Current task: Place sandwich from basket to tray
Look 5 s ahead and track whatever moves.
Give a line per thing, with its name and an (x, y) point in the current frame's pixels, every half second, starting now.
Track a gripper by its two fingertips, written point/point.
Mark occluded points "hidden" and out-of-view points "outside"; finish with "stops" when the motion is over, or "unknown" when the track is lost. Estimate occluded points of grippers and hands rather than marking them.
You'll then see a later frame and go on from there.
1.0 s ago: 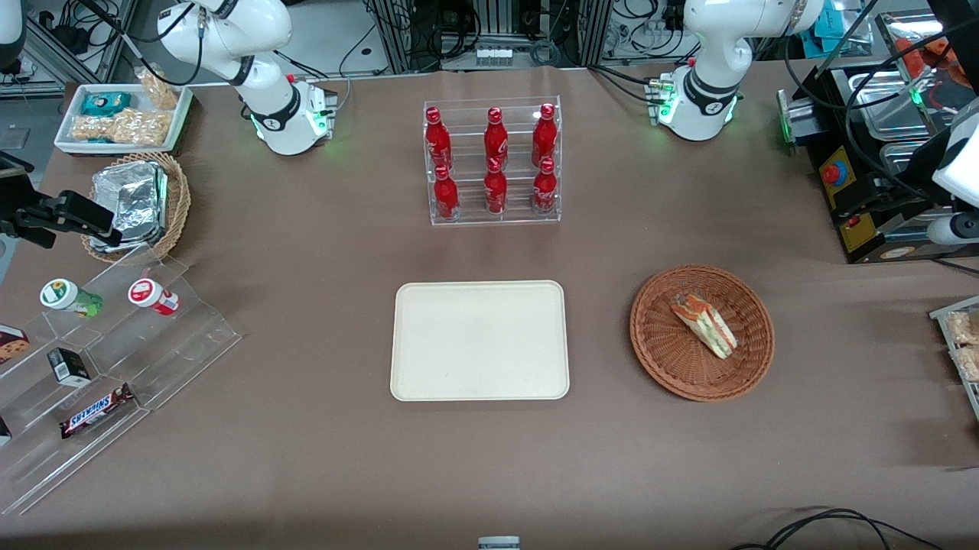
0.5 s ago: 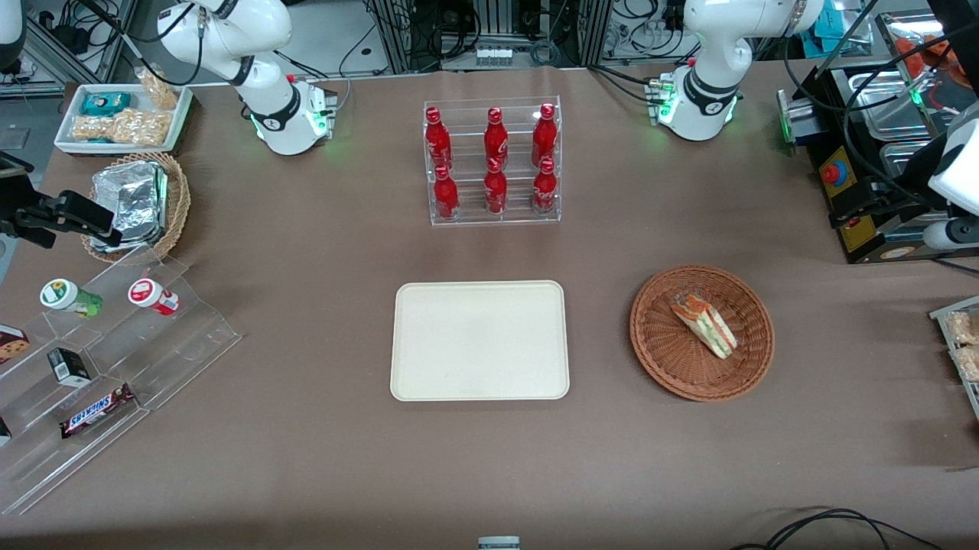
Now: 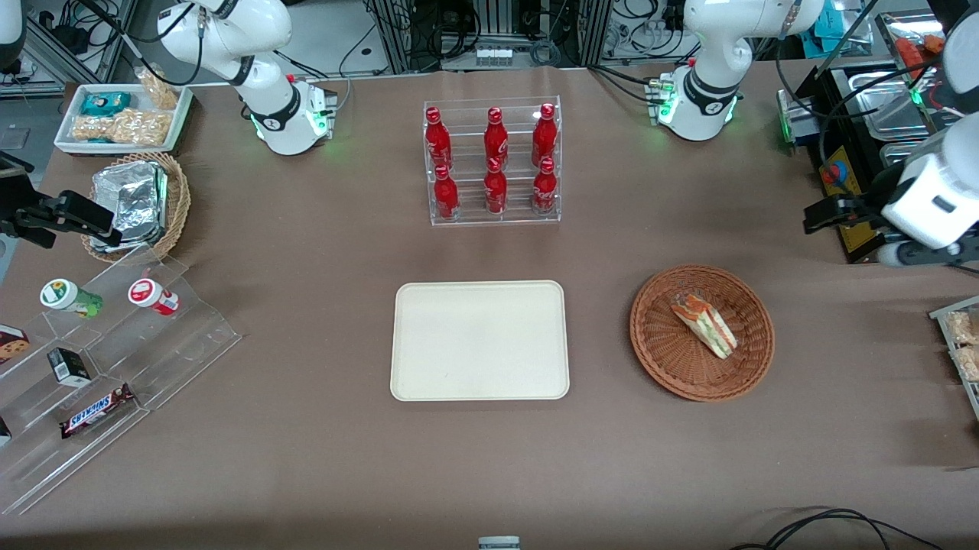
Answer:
wrapped triangular sandwich: (705, 325) (705, 325) (705, 325) (705, 323) (705, 319) (668, 313) (581, 340) (528, 347) (483, 350) (473, 350) (473, 350)
gripper: (806, 228)/(866, 223) (753, 271)/(804, 265) (718, 314)/(751, 285) (706, 338)/(724, 302) (706, 318)/(715, 302) (683, 310)/(688, 306) (589, 333)/(594, 332) (505, 327)/(510, 326) (477, 338)/(483, 338) (465, 341)/(488, 340) (510, 332)/(558, 323)

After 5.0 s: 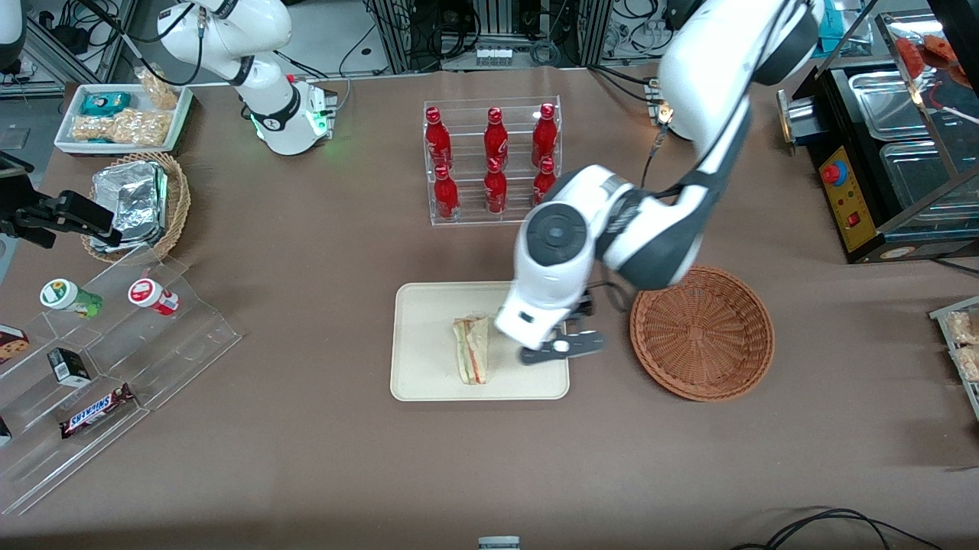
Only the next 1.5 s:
gripper: (519, 331)/(567, 321) (631, 321)/(679, 305) (736, 254)/(791, 246) (841, 222)/(906, 218)

